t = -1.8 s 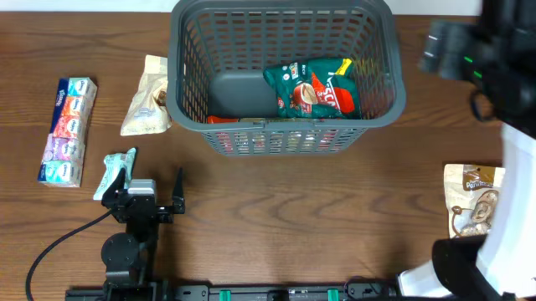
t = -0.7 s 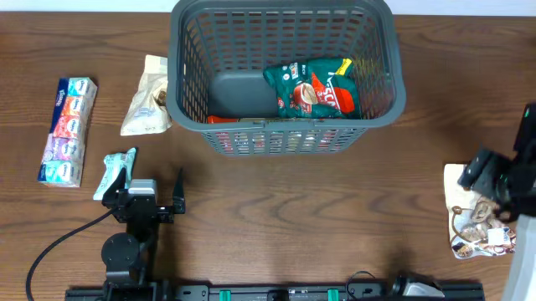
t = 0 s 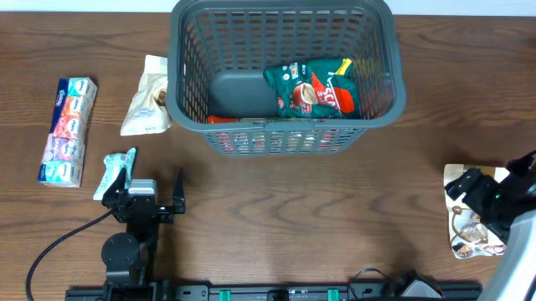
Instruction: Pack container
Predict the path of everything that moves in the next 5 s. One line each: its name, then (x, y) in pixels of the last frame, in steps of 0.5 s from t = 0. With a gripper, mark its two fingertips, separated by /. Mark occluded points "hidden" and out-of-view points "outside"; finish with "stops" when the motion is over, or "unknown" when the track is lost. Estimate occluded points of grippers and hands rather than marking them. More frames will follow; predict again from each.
cream and brown snack pouch: (481, 211) (481, 211) (481, 211) (481, 211) (481, 211) (481, 211) (481, 211) (484, 211) (475, 203) (451, 190) (444, 195)
robot's right gripper: (454, 188)/(490, 221) (487, 185)/(514, 223) (473, 187)/(496, 220) (474, 160)/(512, 184) (476, 169)/(517, 189) (479, 170)/(520, 192) (499, 176)/outside (474, 199)/(500, 232) (474, 184)/(492, 218) (444, 161)/(463, 191) (437, 172)/(459, 203)

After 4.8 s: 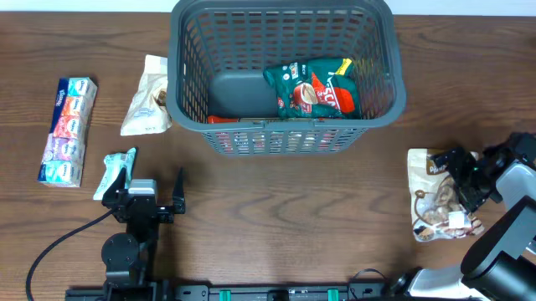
cream and brown snack pouch: (444, 195) (443, 196) (443, 196) (443, 196) (443, 196) (443, 196) (443, 196) (440, 198) (438, 194) (460, 162) (499, 115)
robot's right gripper: (434, 162)/(454, 193) (449, 172)/(464, 198) (444, 170)/(464, 202) (454, 174)/(482, 199) (437, 168)/(473, 183) (441, 183)/(476, 198) (434, 189)/(466, 205) (440, 202)/(442, 203) (440, 200)/(440, 200) (468, 164)/(468, 164) (512, 108)/(512, 108)

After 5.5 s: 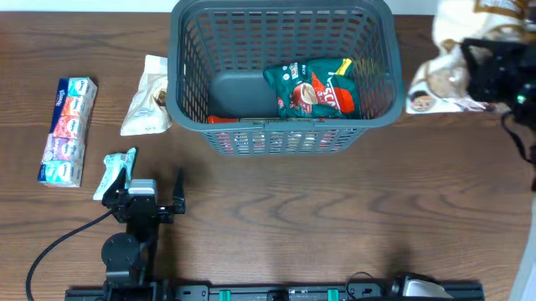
cream and brown snack pouch: (471, 52) (371, 53) (345, 61) (344, 70) (343, 79) (342, 87) stops
grey plastic basket: (286, 74) (286, 74) (286, 74) (287, 74) (292, 75) (296, 76) stops
robot's left gripper: (127, 170)/(174, 171) (127, 170)/(174, 171) (127, 170)/(174, 171) (127, 170)/(174, 171) (127, 170)/(174, 171) (127, 170)/(174, 171) (127, 170)/(174, 171) (127, 170)/(174, 171) (127, 170)/(174, 171) (127, 169)/(174, 170) (100, 173)/(152, 167)
robot's right gripper: (468, 42)/(468, 42) (352, 43)/(353, 43) (344, 61)/(345, 60) (354, 65)/(355, 65) (361, 72)/(362, 72) (332, 82)/(374, 82) (331, 38)/(377, 35) outside (427, 3)/(493, 6) stops

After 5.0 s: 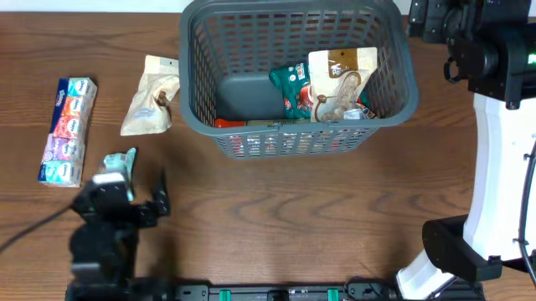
crumpled beige pouch: (151, 97) (151, 97) (151, 97) (151, 97) (151, 97) (151, 97) (151, 97) (151, 97) (153, 99) (145, 87) (131, 69)
robot's left gripper: (100, 173)/(152, 167) (85, 137)/(142, 131) (103, 133)/(153, 132) (103, 128)/(144, 121) (106, 104)/(146, 104) (121, 93)/(158, 100) (145, 98)/(178, 109) (139, 92)/(174, 101) (143, 103)/(177, 110) (158, 105)/(160, 105) (112, 69)/(114, 69)

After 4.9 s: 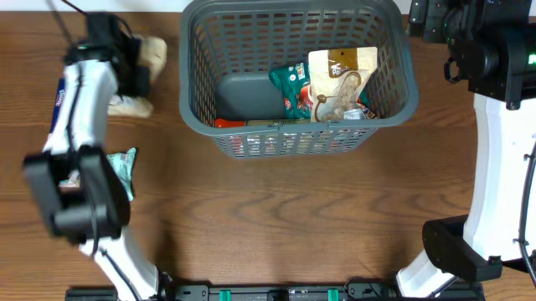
crumpled beige pouch: (138, 78) (100, 35) (166, 22) (249, 33) (300, 46) (329, 63) (320, 76) (303, 89) (286, 101) (278, 103) (272, 102)
robot's left gripper: (127, 81)/(129, 81) (98, 41)/(101, 40) (166, 3)/(169, 4) (253, 27)/(255, 28) (305, 55)/(306, 57) (326, 76)/(327, 77) (334, 78)/(335, 80) (330, 79)/(335, 85) (320, 70)/(346, 93) (278, 11)/(315, 34) (69, 18)/(135, 14)

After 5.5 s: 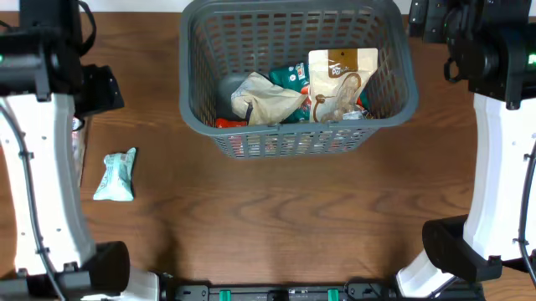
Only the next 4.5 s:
small light teal packet: (116, 176) (116, 176) (116, 176) (116, 176) (116, 176) (116, 176) (118, 175) (129, 173) (98, 124) (121, 40)
robot's left gripper: (44, 117)/(103, 103) (64, 147)/(118, 137) (91, 177)/(139, 165) (84, 187)/(128, 172) (83, 187)/(123, 171) (89, 179)/(127, 166) (117, 172)/(147, 168) (133, 170)/(134, 170) (98, 115)/(101, 115) (135, 25)/(137, 25)

